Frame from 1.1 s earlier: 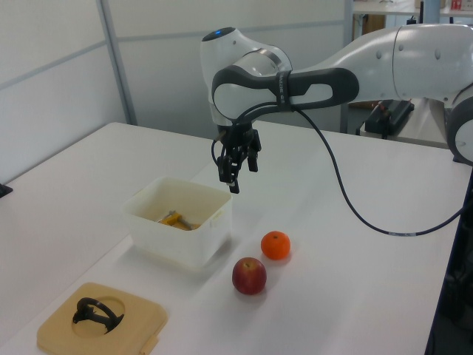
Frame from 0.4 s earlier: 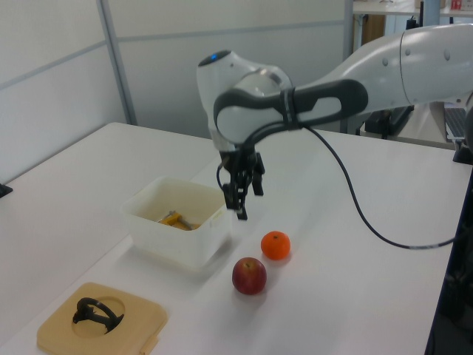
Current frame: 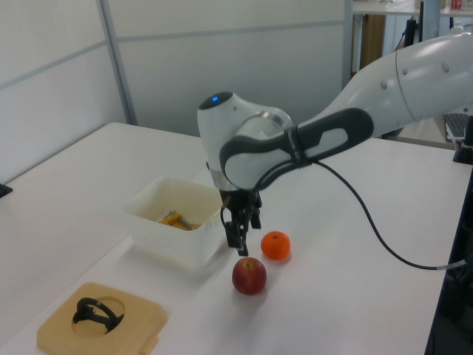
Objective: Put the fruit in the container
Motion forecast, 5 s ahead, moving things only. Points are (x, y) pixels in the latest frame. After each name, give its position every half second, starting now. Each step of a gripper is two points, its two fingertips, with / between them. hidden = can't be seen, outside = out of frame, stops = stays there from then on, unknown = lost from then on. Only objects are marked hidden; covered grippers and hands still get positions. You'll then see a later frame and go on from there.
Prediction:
red apple: (249, 276) (249, 276) (245, 271) (228, 243) (217, 187) (207, 208) (202, 222) stops
orange: (276, 246) (276, 246) (276, 246) (276, 246) (276, 246) (276, 246) (276, 246) (276, 246) (276, 246) (276, 246) (265, 235)
gripper: (255, 229)/(243, 254) (260, 255)/(252, 284) (250, 264)/(244, 292) (229, 232)/(217, 256) (228, 178)/(209, 195) (220, 181)/(197, 197) (229, 185)/(206, 203) (263, 200)/(248, 223) (282, 222)/(271, 248) (286, 230)/(277, 257) (281, 236)/(274, 257)

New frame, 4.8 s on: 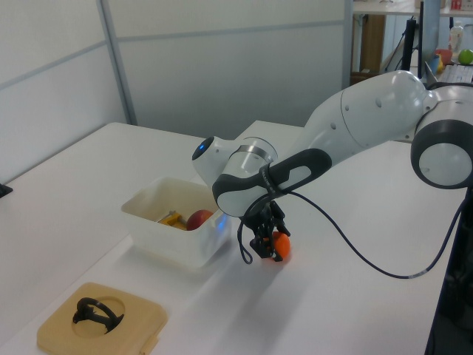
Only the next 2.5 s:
orange: (276, 246) (251, 222) (205, 182) (177, 217) (151, 222) (151, 222)
gripper: (286, 237)/(279, 260) (263, 218)/(253, 238) (217, 180)/(199, 194) (207, 183)/(182, 198) (233, 168)/(208, 184) (254, 160)/(233, 178)

